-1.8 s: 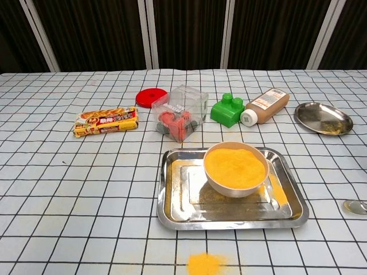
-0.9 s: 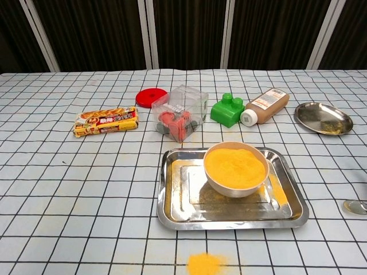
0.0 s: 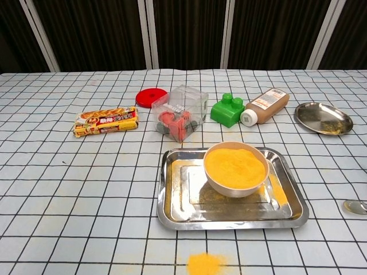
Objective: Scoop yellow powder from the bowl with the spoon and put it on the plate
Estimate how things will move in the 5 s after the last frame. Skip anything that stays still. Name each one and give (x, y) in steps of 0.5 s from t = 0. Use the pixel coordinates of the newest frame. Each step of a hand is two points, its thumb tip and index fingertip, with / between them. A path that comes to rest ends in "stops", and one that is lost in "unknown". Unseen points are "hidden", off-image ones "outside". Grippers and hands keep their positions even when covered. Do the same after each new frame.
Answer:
clear plastic spoon: (356, 207) (356, 207) (356, 207) (356, 205) (357, 205) (355, 201) (354, 173) (339, 138) (304, 136) (267, 149) (258, 151)
five-fingered robot hand: outside outside outside outside outside outside outside (354, 132)/(350, 128) (328, 139)/(324, 135) (291, 149)/(288, 145) (282, 150)/(279, 146)

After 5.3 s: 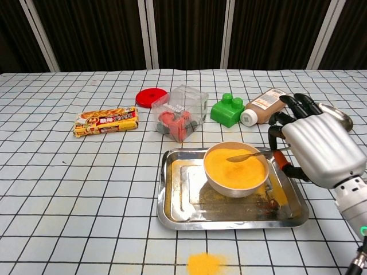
clear plastic spoon: (253, 155) (251, 161) (254, 164) (260, 165) (261, 164) (261, 165) (261, 166) stops
five-fingered robot hand: (276, 152)/(274, 149) (277, 152)/(263, 133) (283, 163)/(262, 124) (295, 176)/(270, 124) (304, 167)/(281, 133) (303, 167)/(285, 146) (306, 174)/(292, 162) (304, 178)/(289, 161) (299, 177)/(286, 156) (289, 178)/(282, 163) (275, 175)/(269, 161)

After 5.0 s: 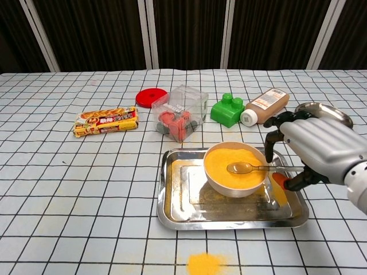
five-fingered robot hand: (275, 175)/(269, 161) (272, 167)/(267, 161) (273, 171)/(268, 165) (274, 171)/(268, 164) (276, 172)/(270, 165) (278, 172)/(272, 163) (279, 172)/(272, 163) (278, 172)/(272, 165) (278, 172)/(274, 167) (279, 169)/(275, 164) (281, 167)/(276, 163)

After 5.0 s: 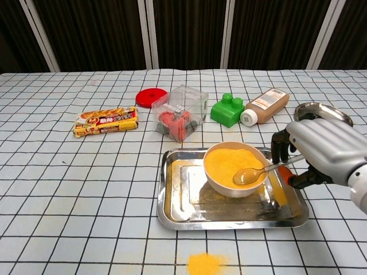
clear plastic spoon: (263, 170) (263, 168) (263, 164) (263, 159) (264, 155) (271, 150) (269, 159) (260, 162) (266, 153) (268, 154) (263, 160)
five-fingered robot hand: (281, 167)/(276, 163) (281, 166)/(277, 162) (280, 164)/(277, 159) (281, 157)/(277, 152) (281, 152)/(278, 147) (288, 147)/(284, 141) (286, 155)/(282, 149) (273, 160)/(269, 154) (280, 147)/(274, 142) (282, 148)/(277, 143) (275, 157)/(270, 151)

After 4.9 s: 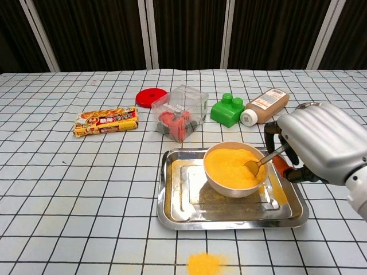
clear plastic spoon: (264, 160) (258, 157) (251, 152) (248, 159) (251, 159) (264, 150) (253, 157) (266, 153) (271, 149) (277, 141) (270, 158)
five-fingered robot hand: (276, 158)/(271, 152) (270, 152)/(265, 147) (264, 147)/(259, 142) (261, 154)/(256, 148) (265, 153)/(260, 148) (279, 143)/(274, 138) (268, 151)/(263, 145) (282, 147)/(277, 142) (287, 142)/(282, 137) (294, 135)/(288, 129) (285, 154)/(280, 148)

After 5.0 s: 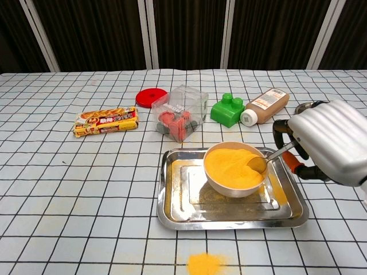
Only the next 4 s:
clear plastic spoon: (270, 158) (265, 151) (265, 149) (281, 139) (327, 105) (346, 104) (346, 119) (343, 121) (337, 120)
five-fingered robot hand: (285, 154)/(280, 148) (282, 145)/(277, 140) (282, 142)/(278, 137) (297, 133)/(293, 128) (336, 104)/(333, 100) outside (366, 113)/(366, 107) (360, 121)/(358, 103) (362, 119)/(366, 73)

